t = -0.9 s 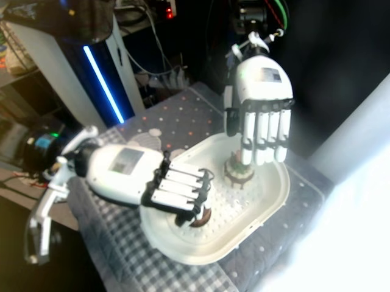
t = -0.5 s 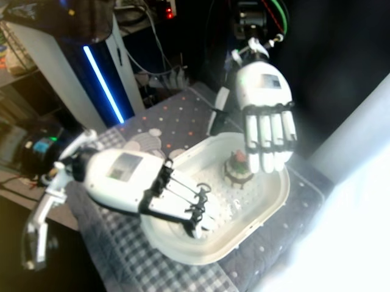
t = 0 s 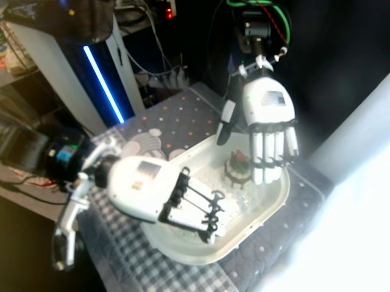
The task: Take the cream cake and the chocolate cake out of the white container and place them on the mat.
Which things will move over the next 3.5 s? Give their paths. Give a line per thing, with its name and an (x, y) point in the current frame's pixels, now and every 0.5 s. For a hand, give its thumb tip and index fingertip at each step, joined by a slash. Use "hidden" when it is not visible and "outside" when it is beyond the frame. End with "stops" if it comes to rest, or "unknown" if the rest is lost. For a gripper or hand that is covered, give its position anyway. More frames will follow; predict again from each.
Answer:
cream cake with strawberry topping: (238, 170) (238, 170) (238, 167) (239, 157) (228, 131) (198, 109) (186, 111) (180, 117)
brown chocolate cake: hidden hidden hidden hidden (171, 183) (145, 151) (139, 144) (138, 144)
left white robot hand: (186, 204)/(236, 204) (189, 207)/(236, 209) (187, 210)/(210, 216) (180, 208)/(200, 209) (155, 187)/(179, 178) (129, 153)/(151, 145) (124, 142)/(147, 139) (124, 137)/(148, 140)
right white robot hand: (220, 144)/(258, 183) (221, 152)/(253, 193) (230, 161)/(248, 183) (231, 157)/(250, 172) (221, 131)/(238, 140) (190, 108)/(199, 118) (176, 105)/(190, 123) (169, 107)/(188, 133)

